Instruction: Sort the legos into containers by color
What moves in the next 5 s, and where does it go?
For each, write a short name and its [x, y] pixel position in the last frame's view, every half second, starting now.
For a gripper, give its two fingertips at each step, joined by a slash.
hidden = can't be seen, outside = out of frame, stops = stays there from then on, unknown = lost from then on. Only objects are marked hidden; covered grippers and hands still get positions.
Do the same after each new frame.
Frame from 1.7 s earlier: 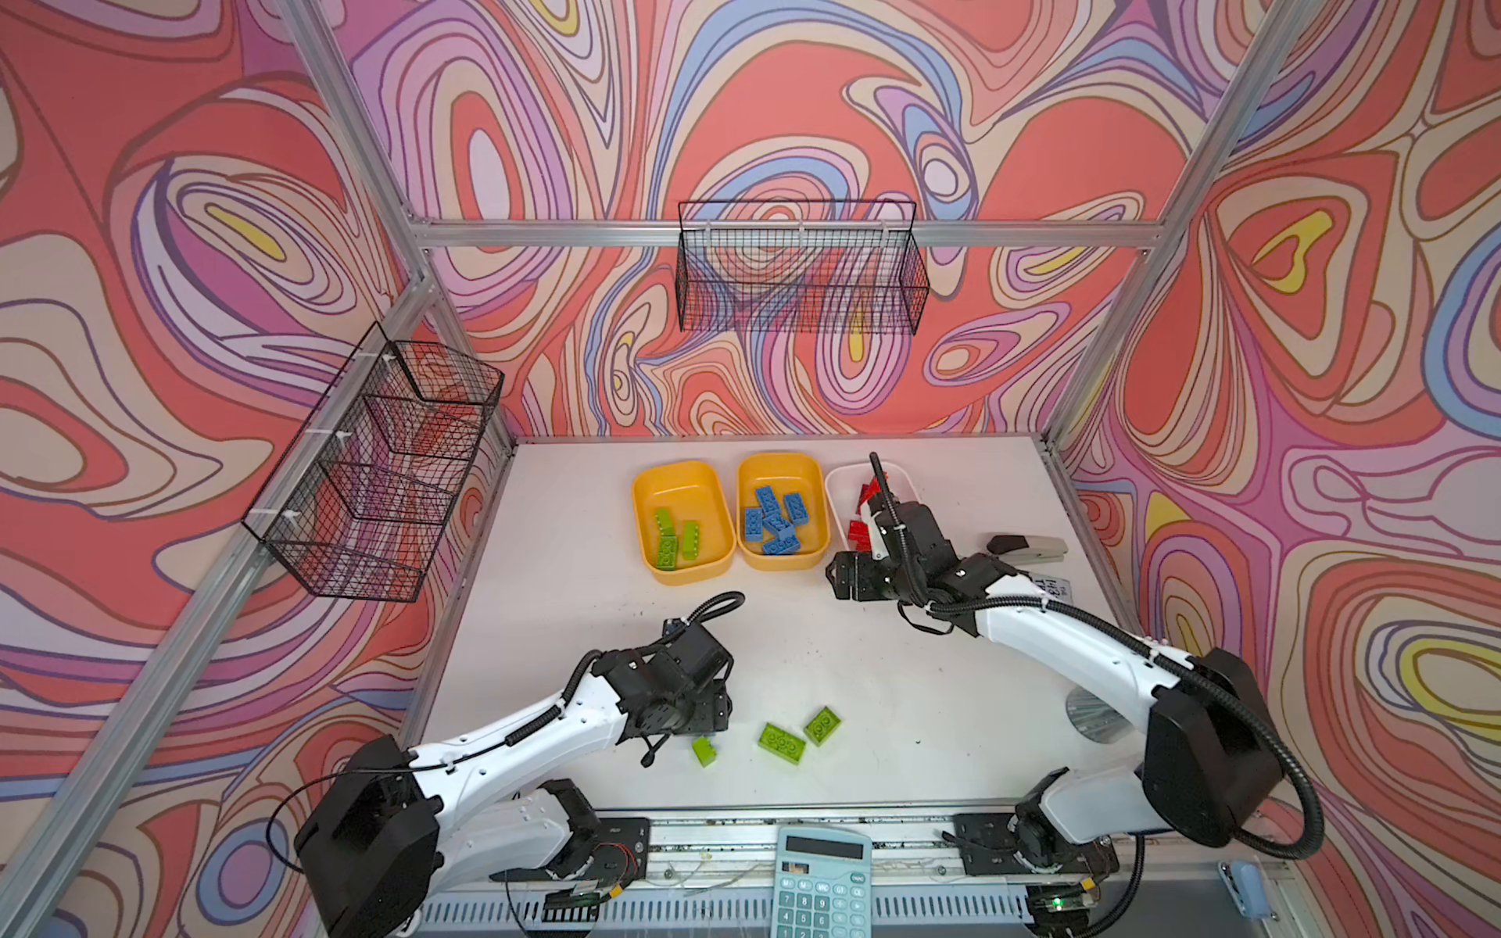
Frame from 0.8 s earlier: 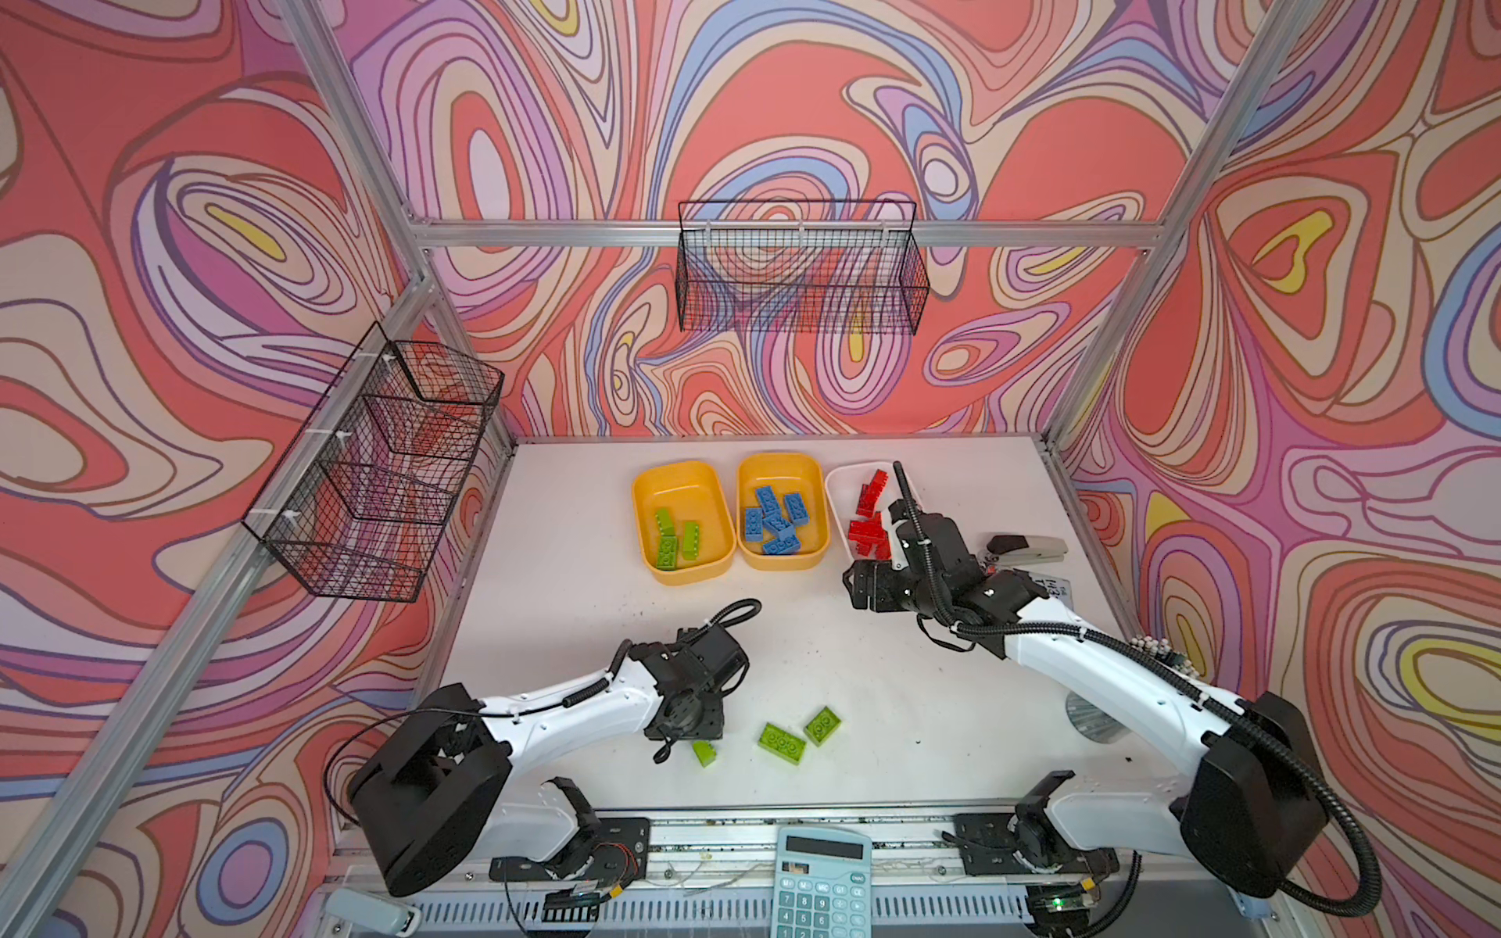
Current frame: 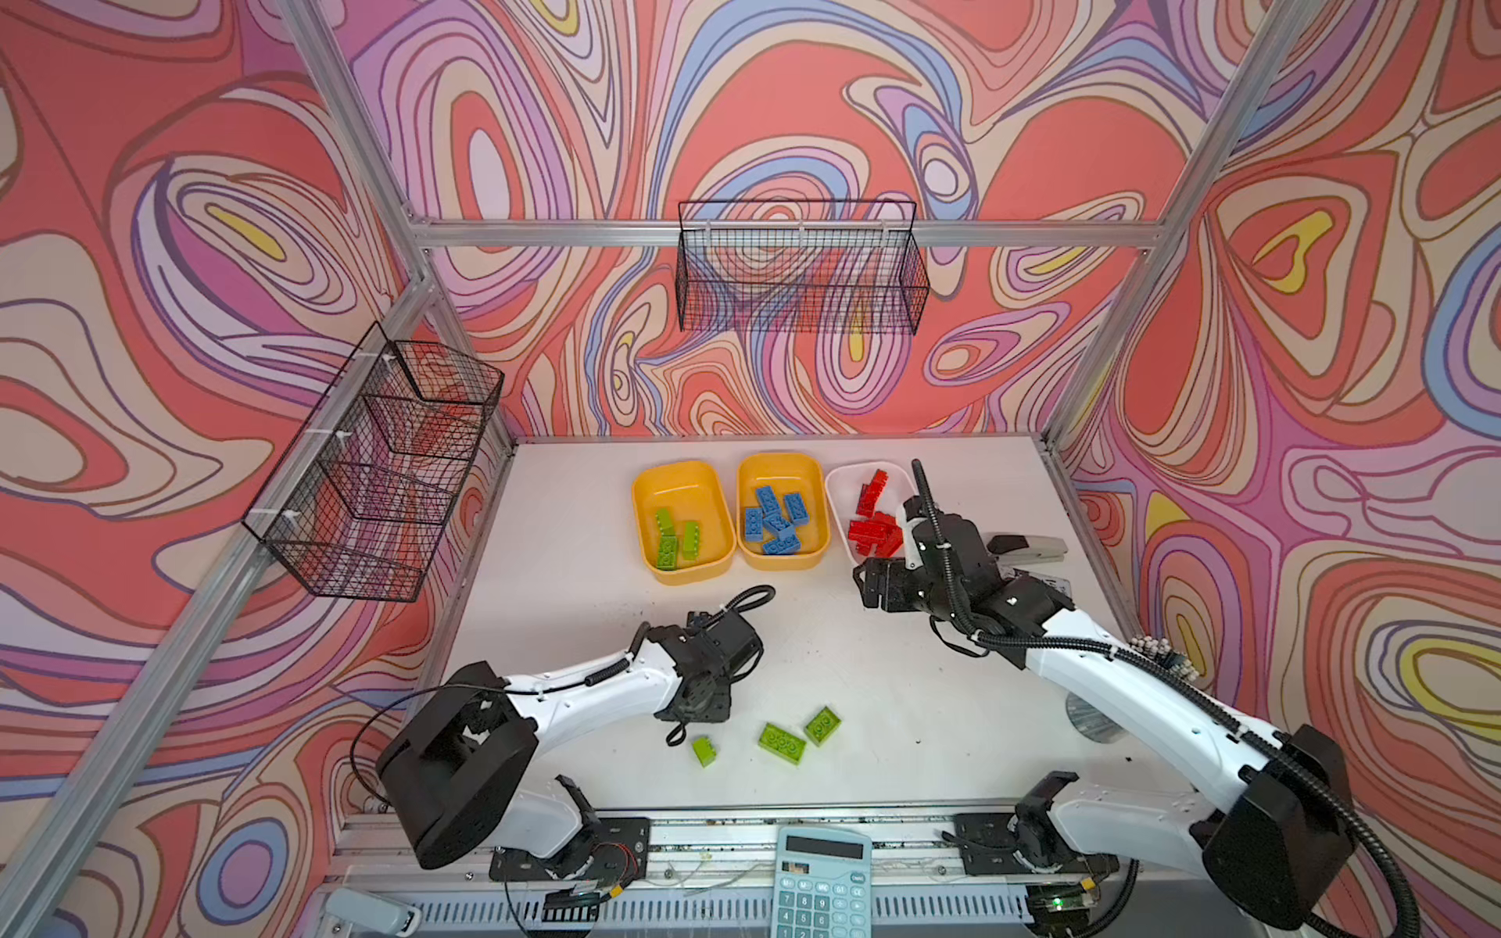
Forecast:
robot's left gripper: [682, 704]/[712, 704] [716, 607]/[744, 608] [756, 502]/[782, 503] [743, 493]/[786, 493] [710, 528]/[760, 526] [658, 665]/[713, 664] [661, 735]/[715, 734] [666, 757]/[711, 749] [663, 762]/[705, 753] [677, 756]/[715, 746] [691, 751]/[708, 747]
robot's right gripper: [855, 573]/[905, 572] [878, 572]/[930, 573] [890, 579]/[943, 583] [886, 578]/[940, 582] [883, 580]/[939, 584] [881, 597]/[935, 600] [877, 601]/[930, 601] [875, 605]/[927, 602] [865, 611]/[916, 605] [877, 609]/[929, 604] [880, 611]/[931, 606]

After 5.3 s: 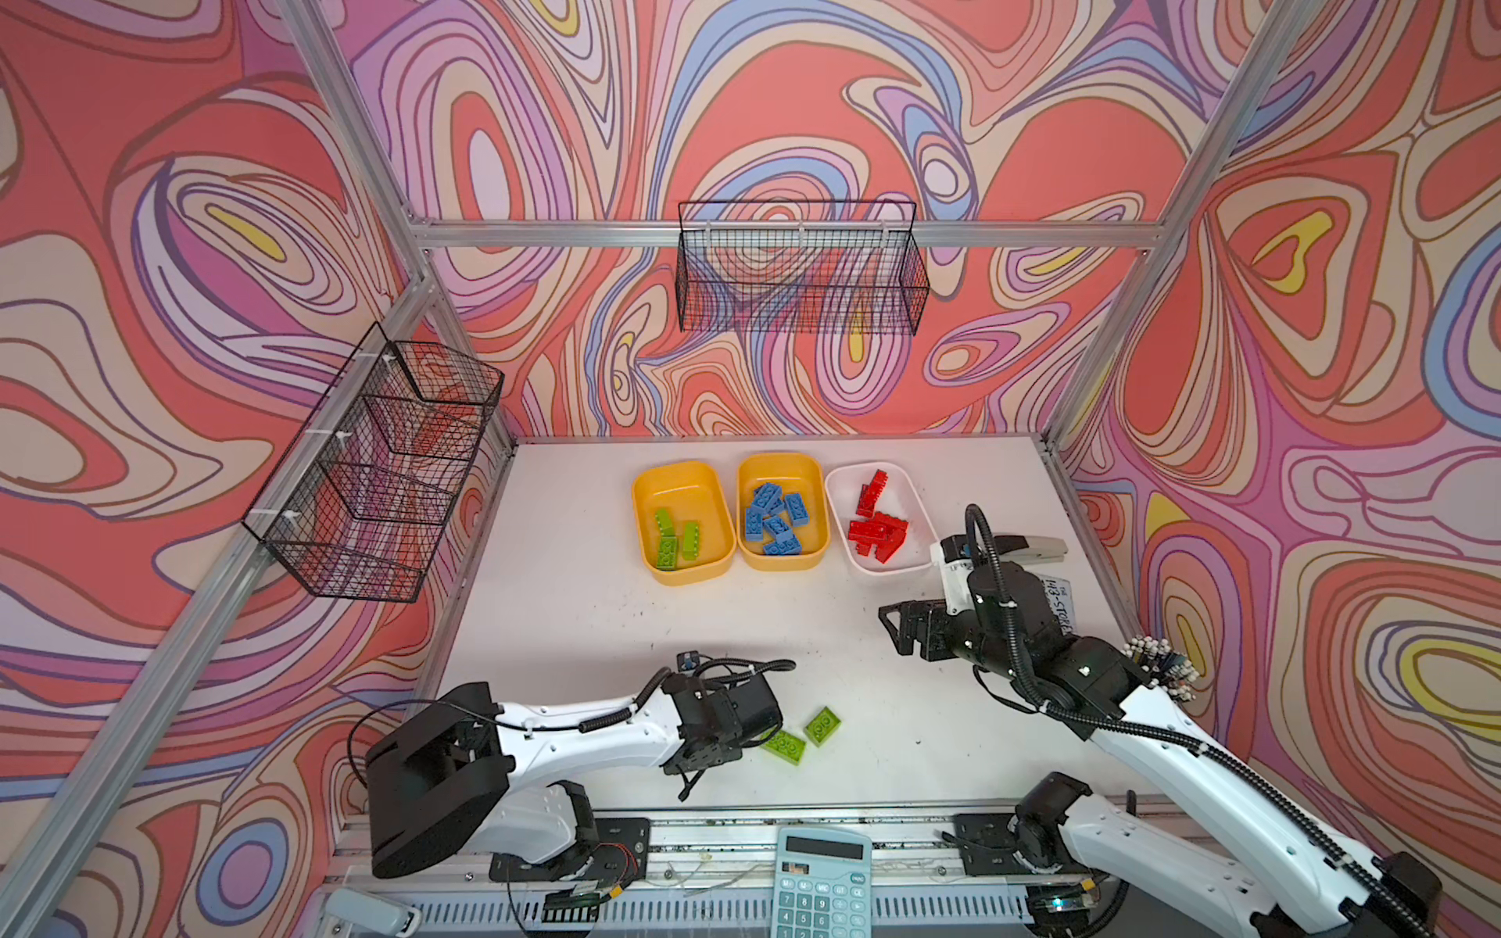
robot's left gripper: [698, 744]/[706, 742] [680, 618]/[689, 615] [684, 503]/[694, 500] [691, 536]/[727, 530] [731, 696]/[772, 713] [767, 724]/[809, 747] [762, 730]/[803, 753] [769, 735]/[790, 744] [749, 689]/[773, 696] [689, 522]/[712, 520] [668, 520]/[711, 514]
robot's right gripper: [881, 612]/[932, 607] [883, 608]/[936, 605] [874, 602]/[927, 601] [880, 597]/[933, 598] [899, 605]/[953, 606] [912, 614]/[967, 617] [913, 618]/[969, 621] [913, 610]/[969, 613] [907, 603]/[964, 607] [872, 584]/[925, 589] [814, 679]/[865, 667]

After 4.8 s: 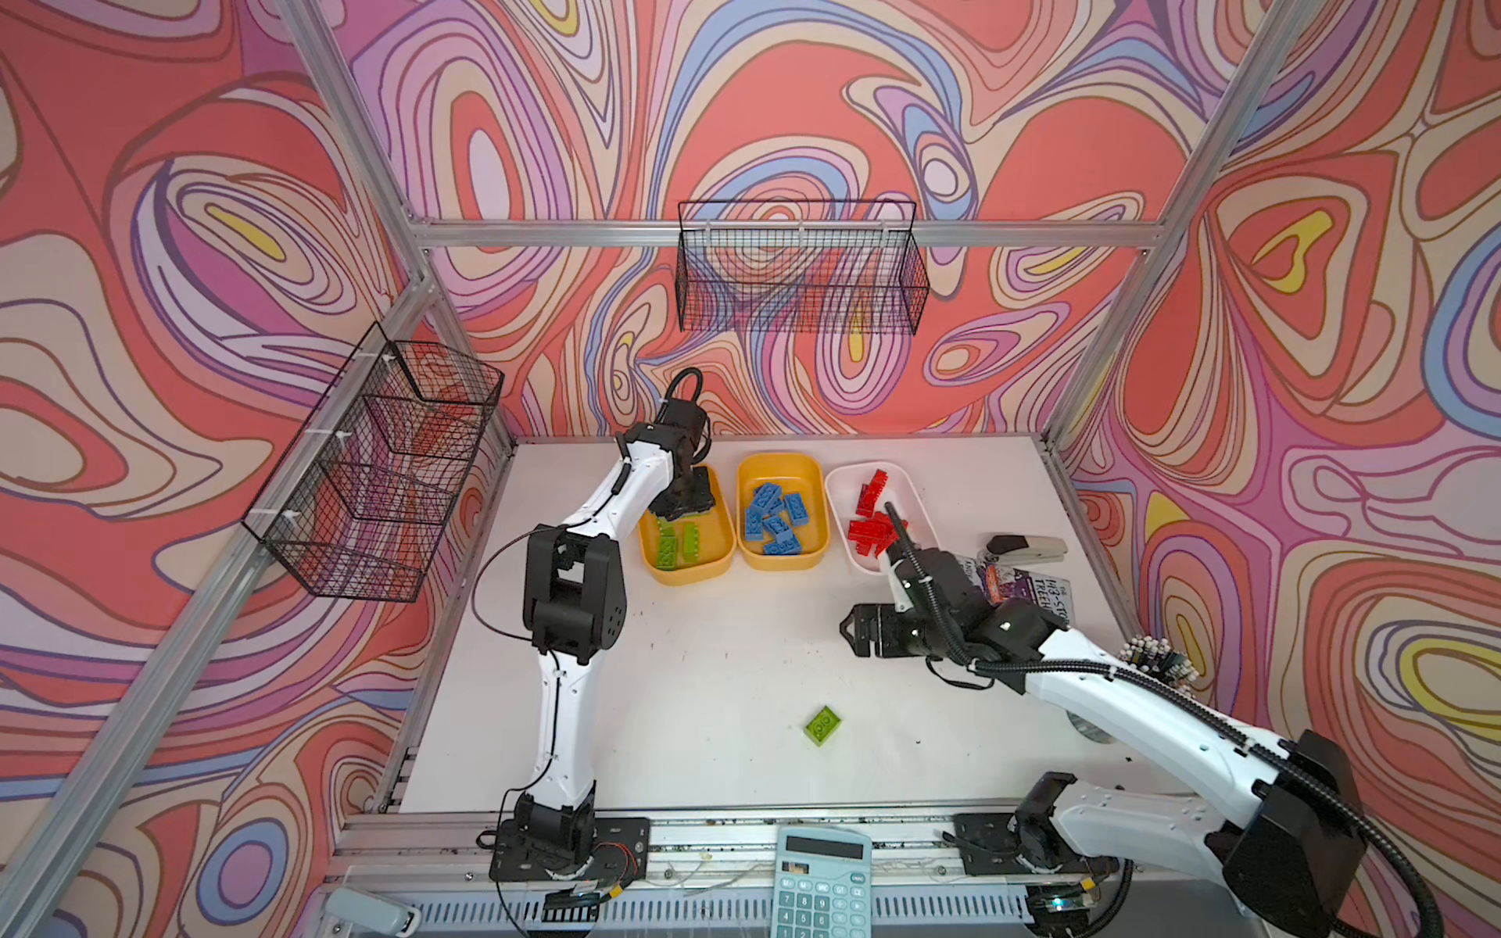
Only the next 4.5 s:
medium green lego brick: [823, 725] [823, 725] hidden hidden hidden hidden [715, 539] stops
robot's left gripper: [677, 509]/[701, 505] [656, 529]/[709, 520] [598, 629]/[659, 608] [590, 659]/[650, 633] [580, 676]/[638, 644] [567, 645]/[626, 616] [559, 587]/[621, 576] [555, 573]/[614, 564] stops
robot's right gripper: [842, 628]/[893, 627] [800, 708]/[850, 688] [796, 740]/[835, 715] [800, 723]/[825, 708] [697, 531]/[721, 523] [677, 532]/[721, 512] [861, 524]/[917, 514] [959, 549]/[1020, 557] [946, 553]/[999, 558] [945, 547]/[997, 550]

